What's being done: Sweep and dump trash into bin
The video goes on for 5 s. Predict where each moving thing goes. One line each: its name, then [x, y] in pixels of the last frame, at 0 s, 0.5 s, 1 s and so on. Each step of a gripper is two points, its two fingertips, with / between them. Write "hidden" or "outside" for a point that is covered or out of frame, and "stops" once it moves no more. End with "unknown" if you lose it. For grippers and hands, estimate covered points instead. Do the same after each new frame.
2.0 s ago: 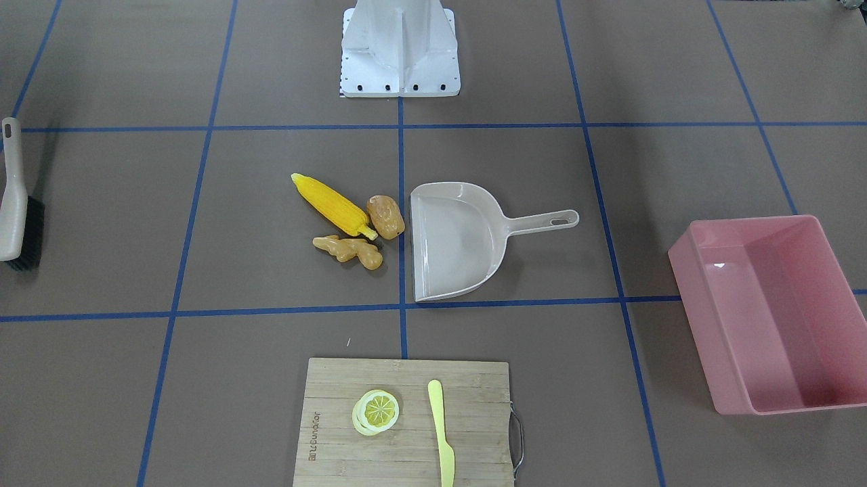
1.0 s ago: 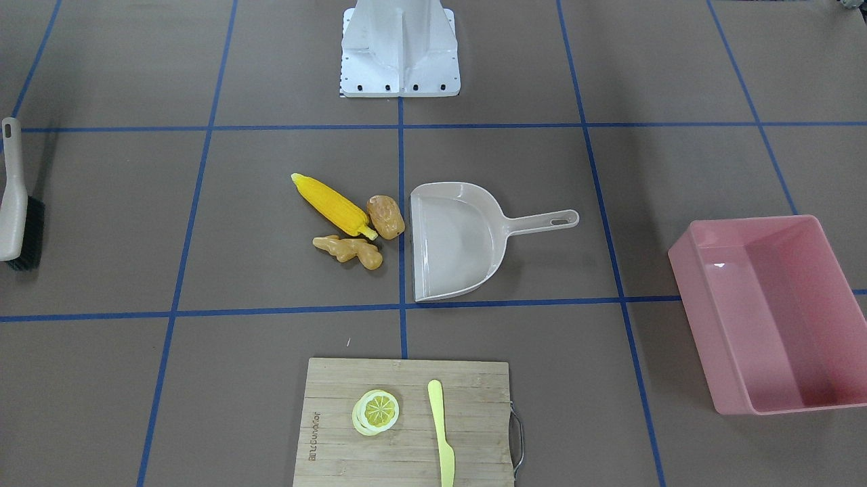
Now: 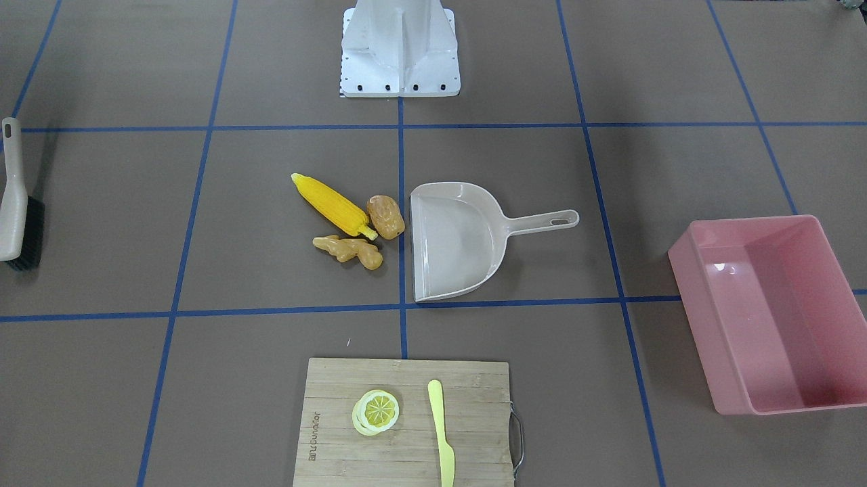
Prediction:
robot's left gripper: outside outside/[807, 216] [706, 281]/[651, 243] [651, 264]/[605, 222] [606, 234]/[576, 188] [579, 214]/[558, 170] [561, 221]/[543, 178] [534, 232]/[518, 192] [528, 239]/[512, 200] [528, 244]/[511, 205] [525, 251]/[508, 212]
robot's right gripper: outside outside outside outside outside outside outside outside outside [16, 156]/outside [29, 152]/outside

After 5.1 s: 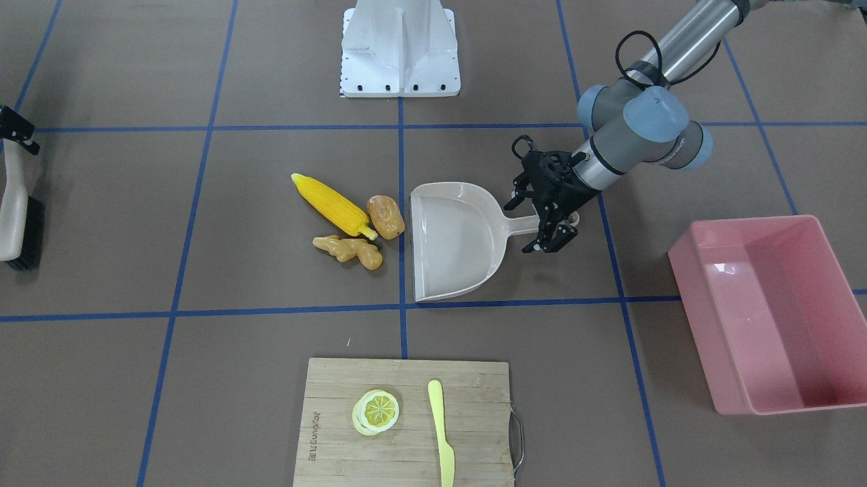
white brush with black bristles: [19, 210] [19, 209] [19, 208] [71, 207] [135, 206] [203, 201] [269, 188] [301, 179] [326, 183] [352, 186] [378, 188]
yellow corn cob: [333, 206] [333, 206] [333, 206] [333, 206] [333, 206] [333, 206] [335, 205] [342, 205] [357, 213] [381, 217] [404, 221]
brown potato: [386, 216] [386, 216] [386, 216] [386, 216] [386, 216] [386, 216] [386, 216] [386, 216] [388, 216] [408, 213] [429, 210]
ginger root: [349, 250] [349, 250] [349, 250] [349, 250] [349, 250] [349, 250] [349, 251] [350, 253] [354, 262] [358, 269] [362, 276]
robot's right gripper: [31, 151]/outside [37, 148]/[3, 152] [32, 146]/[19, 148] [74, 133]/[60, 135] [150, 133]/[136, 135] [234, 131]/[220, 132] [270, 121]/[257, 122] [310, 115]/[297, 116] [345, 124]/[332, 124] [369, 126]/[356, 126] [397, 130]/[384, 130]

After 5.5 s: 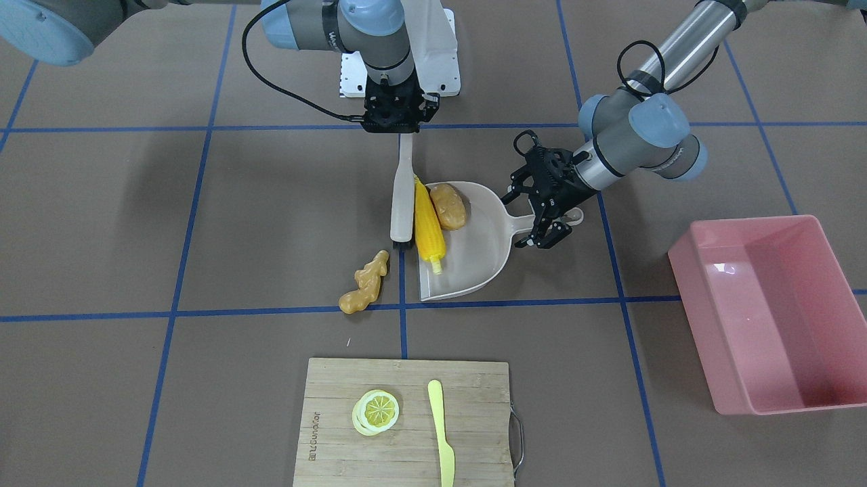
white brush with black bristles: [402, 191] [369, 201] [338, 213] [329, 247] [328, 273] [359, 255] [369, 249] [380, 243] [384, 237] [297, 241] [153, 231]
yellow corn cob: [427, 225] [437, 225] [446, 226] stops
brown potato: [448, 207] [458, 207] stops
ginger root: [366, 283] [366, 283] [366, 283] [367, 283] [370, 282] [385, 277] [410, 271] [434, 266] [457, 261] stops
robot's right gripper: [415, 129]/[402, 128] [407, 136]/[393, 135] [346, 137]/[331, 137] [315, 183]/[301, 185] [325, 205]/[311, 207] [361, 188]/[348, 189] [396, 177]/[383, 178] [422, 163]/[409, 164] [388, 166]/[374, 168] [264, 167]/[249, 169] [123, 161]/[107, 163]

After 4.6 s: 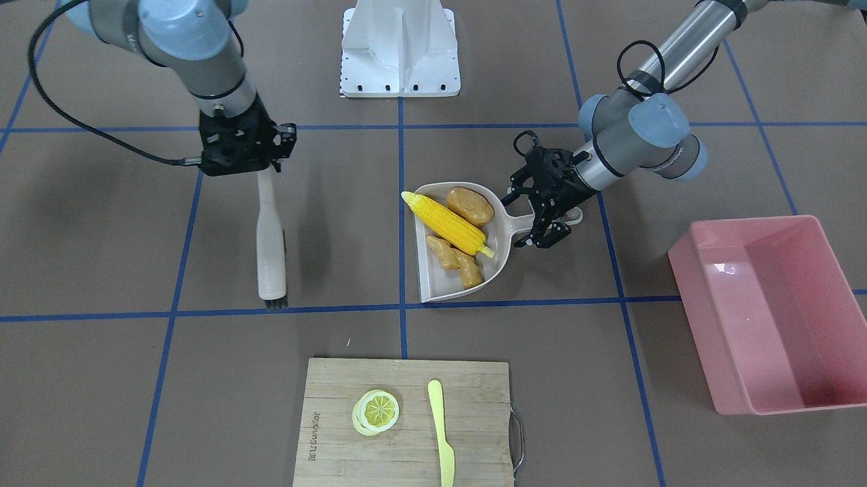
light grey dustpan: [473, 237] [468, 239] [466, 239] [465, 237] [467, 244] [487, 269] [527, 303] [567, 337] [615, 351] [677, 326] [739, 301]
white brush with black bristles: [271, 242] [104, 226] [32, 220] [24, 218] stops
yellow corn cob: [447, 223] [443, 227] [441, 229] [438, 227] [441, 232] [460, 257] [498, 296] [535, 336] [592, 359] [686, 353] [780, 346]
brown potato: [470, 206] [462, 207] [459, 207] [459, 205] [461, 211] [474, 234] [502, 267] [530, 300] [549, 322] hidden hidden
ginger root: [457, 261] [456, 263] [454, 264] [452, 262] [457, 270] [482, 295] [531, 328] [580, 362] [636, 374] [706, 346] [775, 317]
robot's left gripper: [515, 245]/[501, 208] [509, 239]/[500, 217] [507, 236]/[501, 221] [506, 235]/[501, 221] [508, 233]/[502, 218] [529, 258]/[519, 244] [553, 277]/[538, 264] [592, 300]/[573, 289] [628, 308]/[608, 300] [694, 270]/[679, 265] [735, 242]/[732, 243]
robot's right gripper: [221, 165]/[205, 167] [94, 157]/[78, 158] [50, 153]/[36, 155] [44, 154]/[31, 156] [44, 153]/[23, 155] [38, 152]/outside outside outside outside outside outside

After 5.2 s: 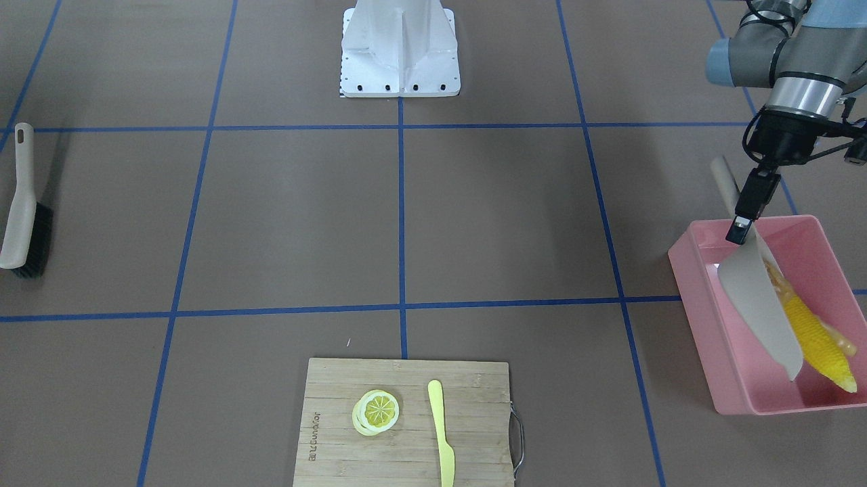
light grey dustpan: [763, 291] [764, 288] [764, 285] [765, 281] [744, 277] [723, 273] [677, 266] [625, 259] [547, 234] [495, 216] [483, 216]
ginger root: [802, 306] hidden hidden hidden hidden hidden hidden [756, 291] stops
robot's left gripper: [735, 237]/[738, 239] [729, 230]/[741, 234] [727, 229]/[740, 233] [725, 223]/[735, 226] [727, 220]/[720, 215] [732, 224]/[712, 216] [722, 226]/[700, 216] [695, 232]/[676, 221] [583, 219]/[575, 203] [523, 210]/[519, 193] [517, 221]/[516, 206]

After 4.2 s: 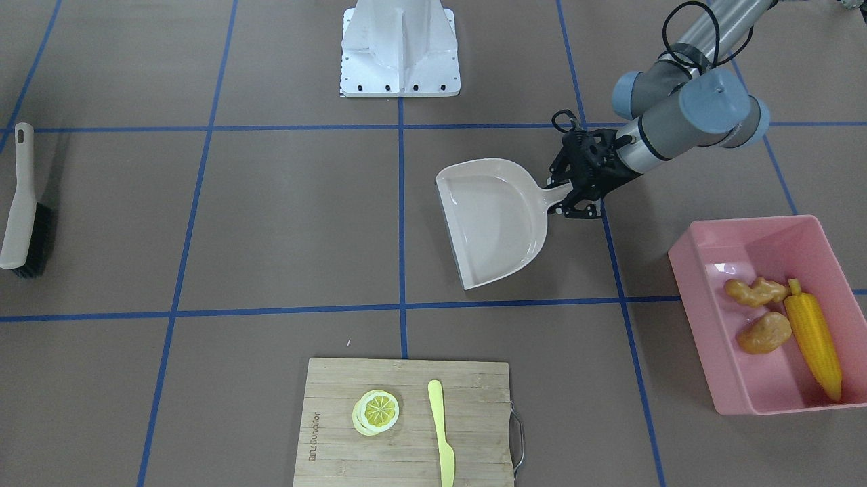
light grey dustpan: [501, 216] [489, 216] [477, 216] [469, 215] [469, 213] [471, 211] [469, 208] [466, 208] stops
robot's left gripper: [545, 212]/[540, 196] [517, 213]/[515, 197] [516, 222]/[515, 208] [510, 217]/[507, 202] [511, 214]/[508, 199] [512, 213]/[509, 198] [509, 211]/[507, 196] [504, 210]/[502, 196] [503, 210]/[500, 195] [507, 214]/[501, 175] [543, 200]/[530, 160]

